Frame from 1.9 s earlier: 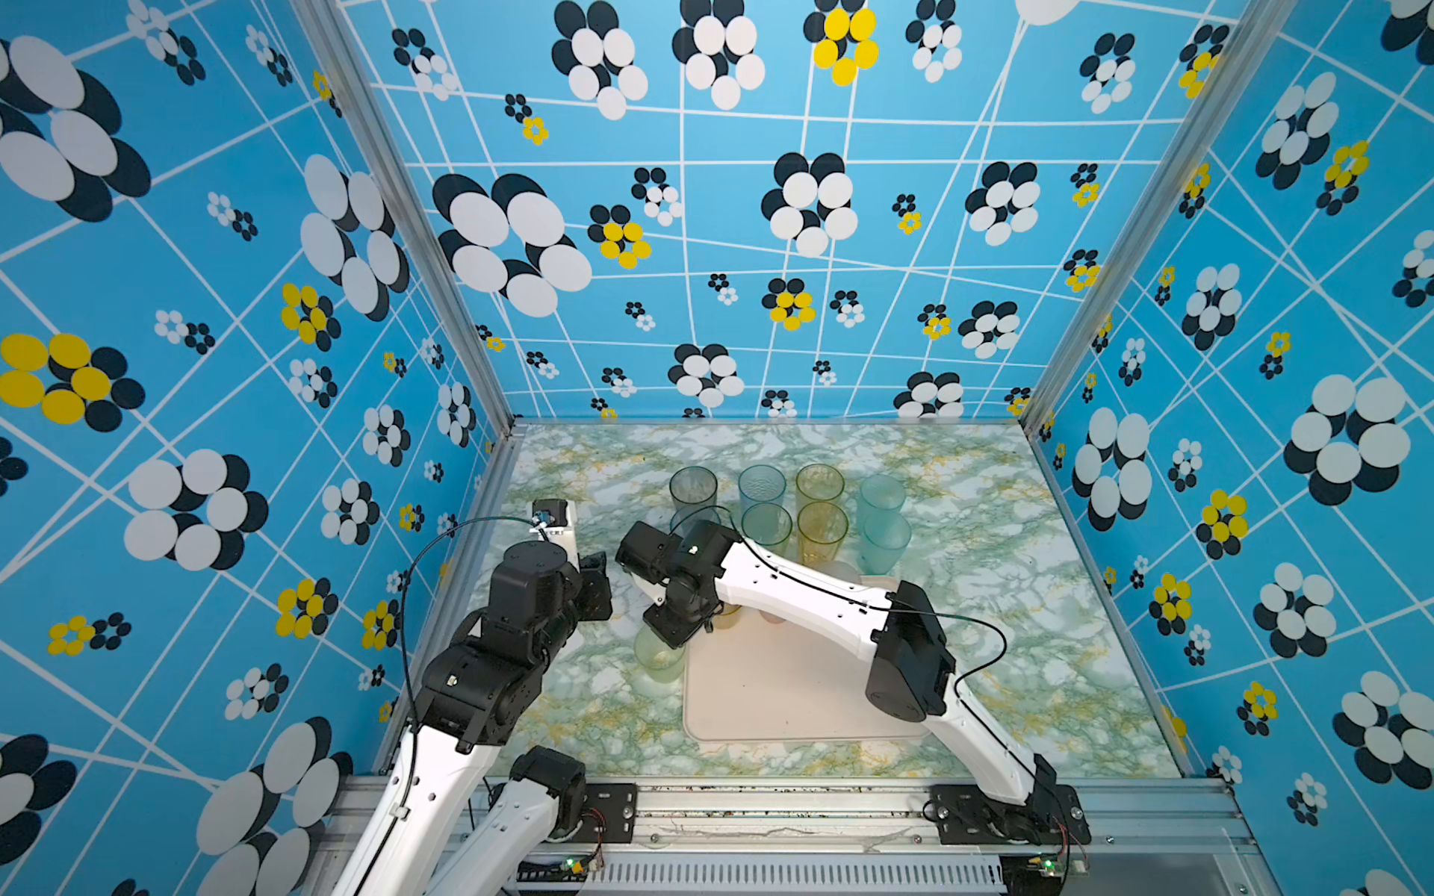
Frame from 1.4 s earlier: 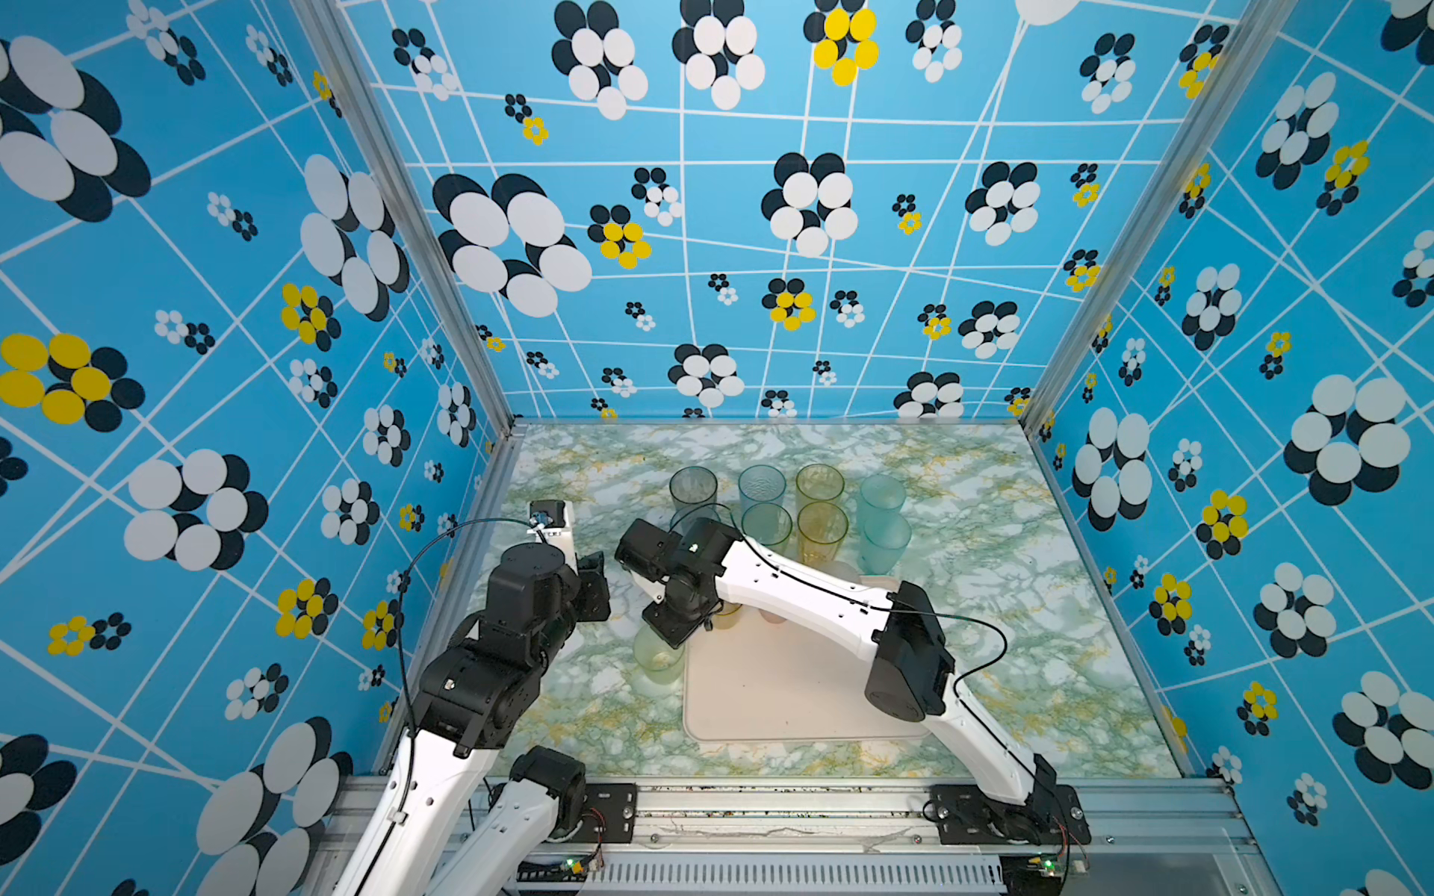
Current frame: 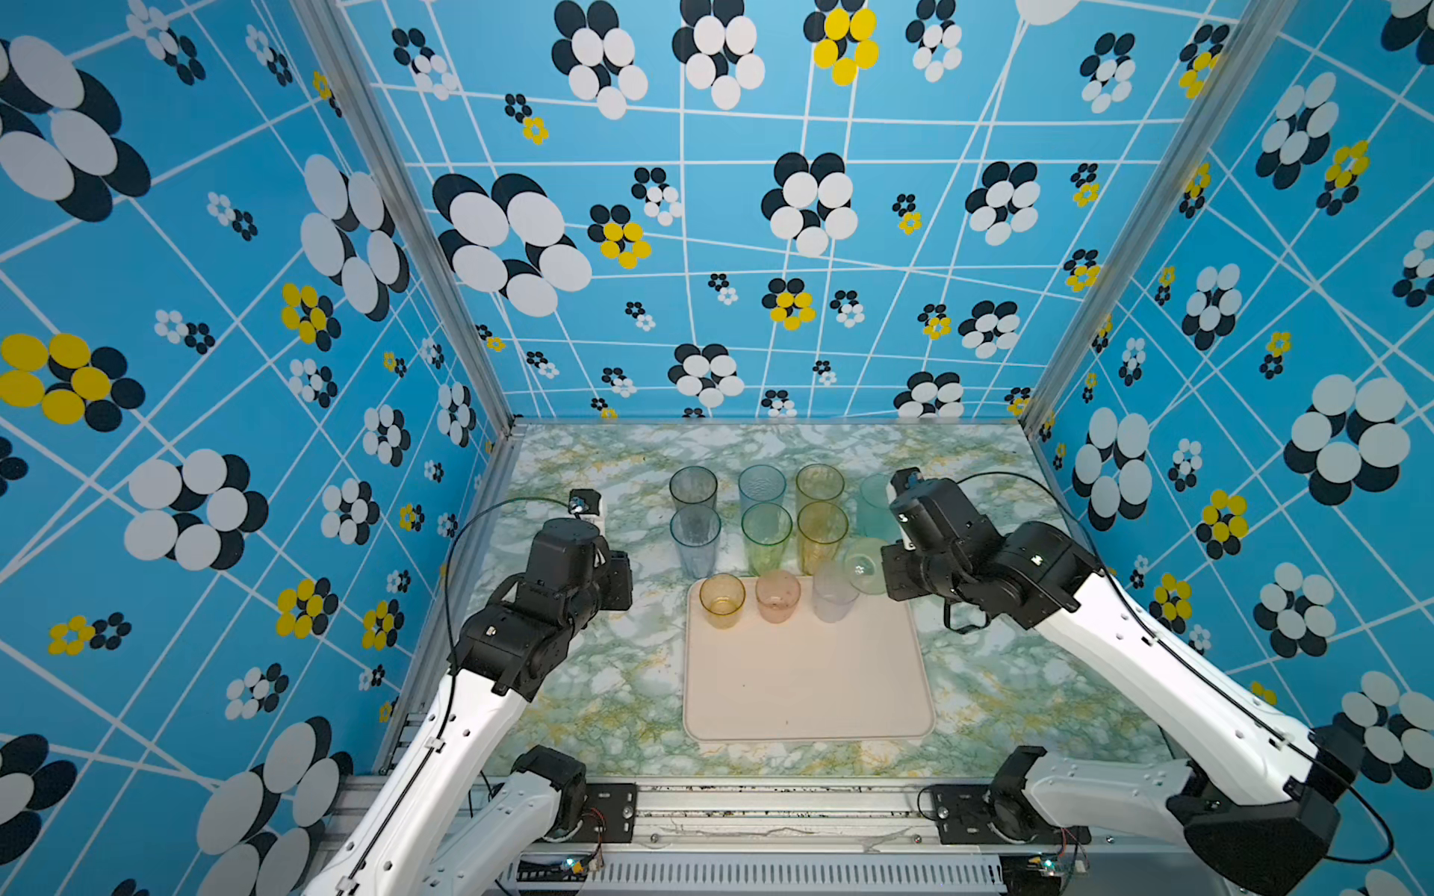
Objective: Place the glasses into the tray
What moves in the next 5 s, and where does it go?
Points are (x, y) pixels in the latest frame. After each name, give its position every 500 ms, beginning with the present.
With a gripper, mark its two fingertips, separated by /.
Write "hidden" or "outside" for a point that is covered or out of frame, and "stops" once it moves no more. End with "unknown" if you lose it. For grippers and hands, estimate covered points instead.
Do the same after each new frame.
small pale green glass: (860, 569) (907, 585) (896, 586) stops
robot's left gripper: (606, 558)/(626, 558) (630, 541)/(650, 542) stops
robot's right gripper: (896, 559)/(896, 559) (934, 583)/(935, 583) (919, 580)/(920, 580) (917, 582)/(918, 582) (914, 579)/(915, 579) (908, 578)/(920, 580) (915, 567)/(935, 570) (917, 536)/(934, 539) (904, 520)/(920, 522) stops

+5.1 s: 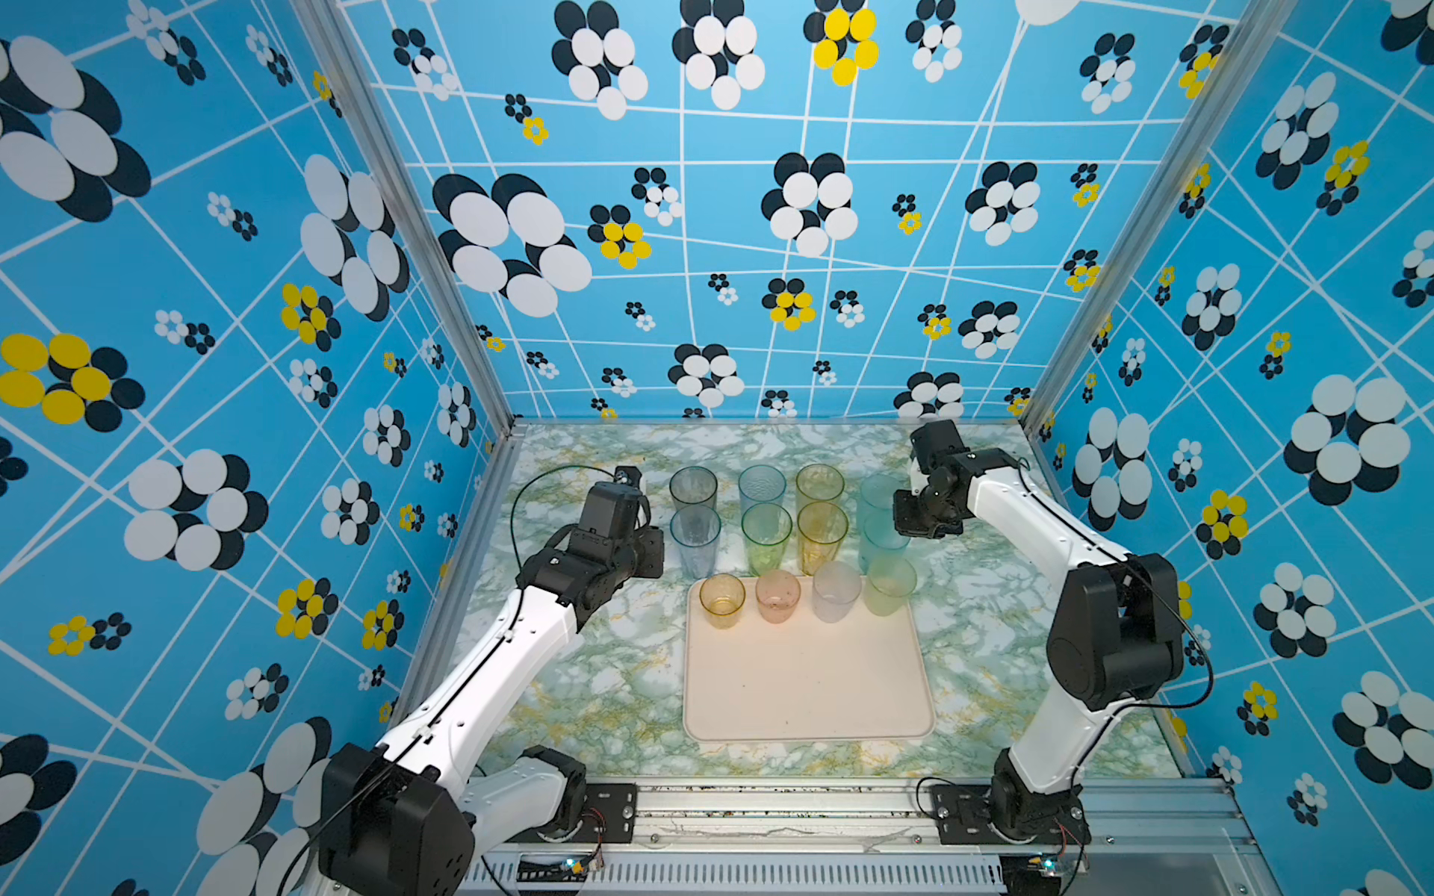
tall teal glass: (883, 540) (883, 540) (885, 542) (907, 519) (921, 499) (806, 574) (732, 634) (708, 645) stops
robot's right gripper: (903, 529)/(911, 530) (904, 529)/(907, 530) (909, 533)/(911, 533) (939, 513)/(940, 513) (959, 483)/(960, 483) (829, 559)/(830, 558) (743, 615)/(743, 614) (722, 619)/(722, 618) stops

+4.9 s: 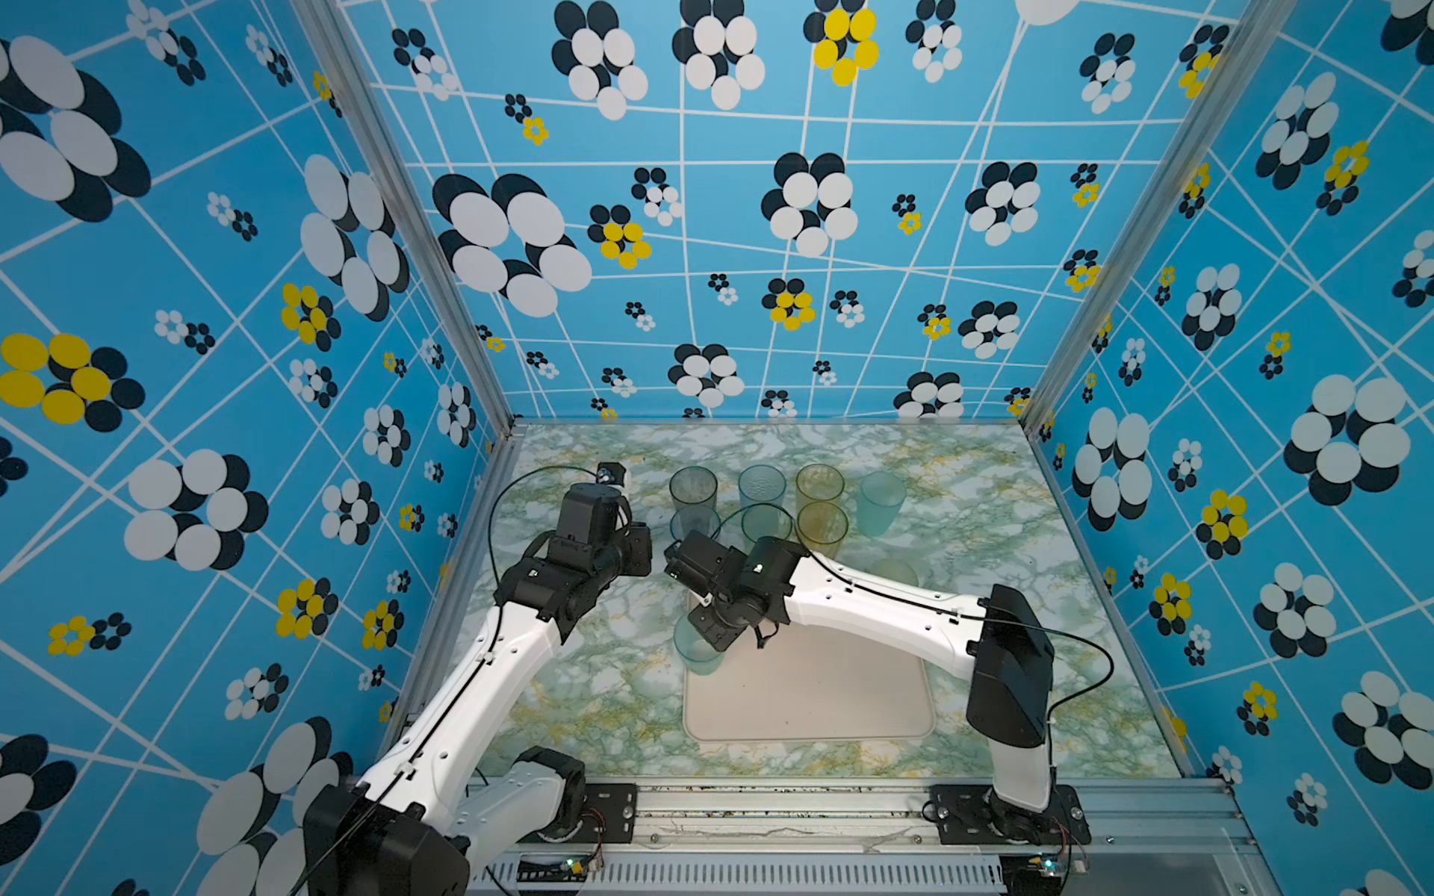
robot's right gripper: (716, 617)/(717, 616) (718, 617)/(718, 616) (712, 617)/(718, 613) (709, 619)/(720, 609) (709, 617)/(723, 604) (751, 561)/(769, 551) (872, 525)/(893, 523) (904, 500)/(922, 502) (910, 486)/(922, 488) (903, 479)/(914, 481) (902, 488)/(910, 490)

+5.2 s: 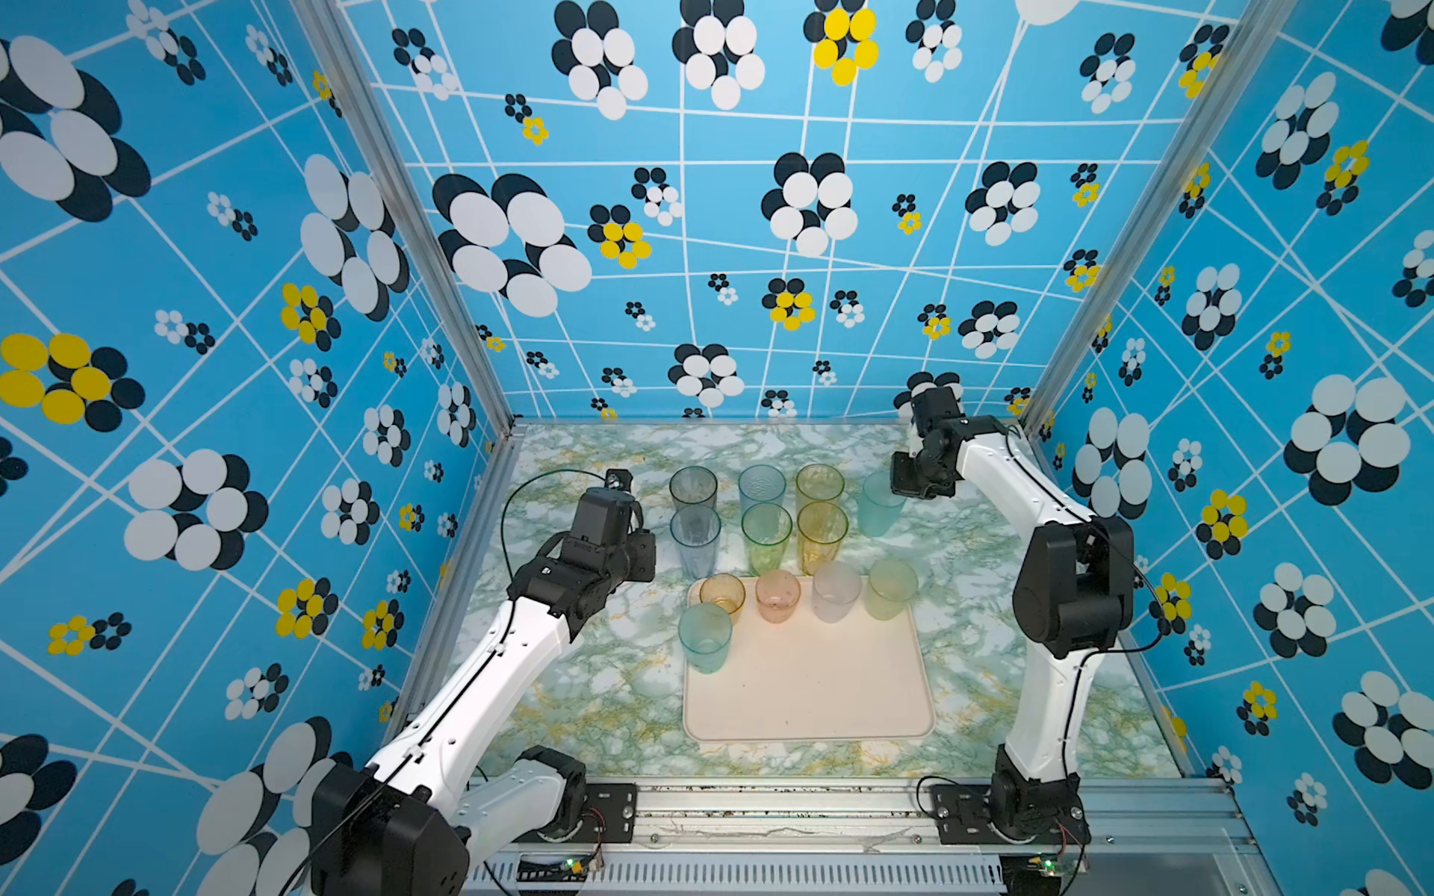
tall teal glass: (878, 502) (887, 504) (885, 522) (840, 582) (768, 689) (727, 703) (713, 703) stops
robot's right gripper: (901, 489)/(906, 490) (914, 496)/(915, 496) (965, 471)/(966, 471) (863, 568)/(863, 567) (777, 664)/(778, 663) (740, 677)/(741, 676) (725, 676)/(726, 675) (720, 676)/(720, 675) (715, 678)/(720, 671) (714, 679)/(721, 669) (729, 639)/(744, 622)

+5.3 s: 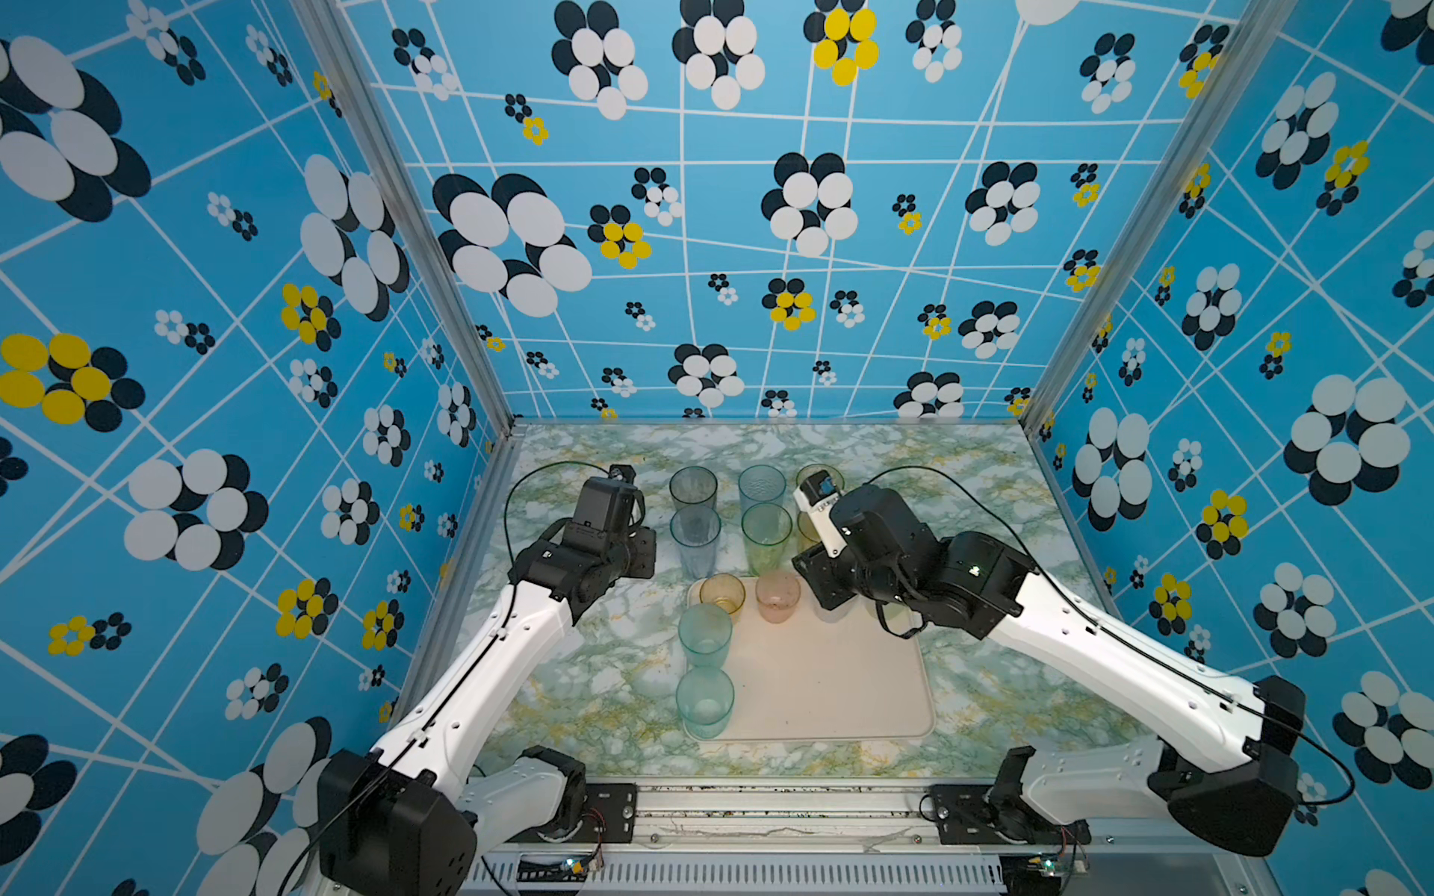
tall smoky grey glass: (695, 497) (695, 497) (695, 497) (695, 497) (695, 497) (695, 497) (688, 481) (690, 458) (740, 511) (782, 605) (771, 634)
robot's left gripper: (628, 542)/(645, 543) (650, 524)/(667, 526) (660, 487)/(675, 488) (667, 480)/(678, 482) (669, 481)/(677, 482) (674, 483)/(674, 483) (666, 474)/(667, 474) (655, 438)/(656, 438) (714, 476)/(715, 477) (774, 584)/(775, 585) (758, 603)/(758, 604)
robot's right gripper: (794, 564)/(815, 552) (829, 547)/(855, 538) (841, 537)/(867, 529) (837, 533)/(862, 525) (839, 530)/(864, 522) (841, 527)/(866, 520) (838, 526)/(864, 519) (857, 536)/(882, 531) (882, 533)/(909, 531) stops

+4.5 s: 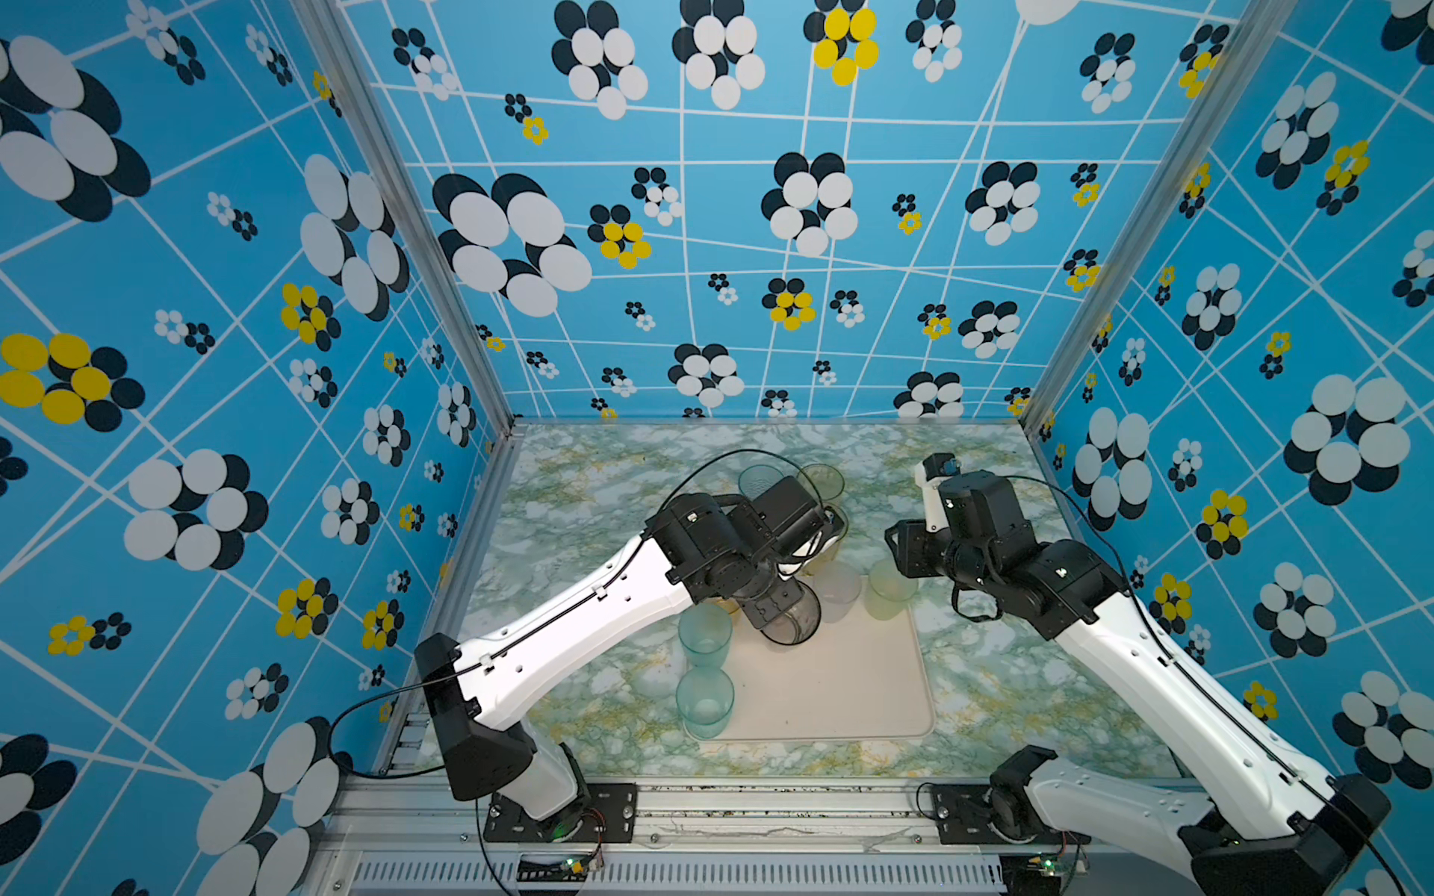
robot's left gripper: (773, 587)/(773, 588) (758, 603)/(758, 603) (757, 597)/(757, 597) (752, 600)/(753, 601) (751, 599)/(752, 599) (748, 594)/(754, 601) (746, 590)/(754, 597) (732, 569)/(741, 576) (667, 520)/(675, 523) stops

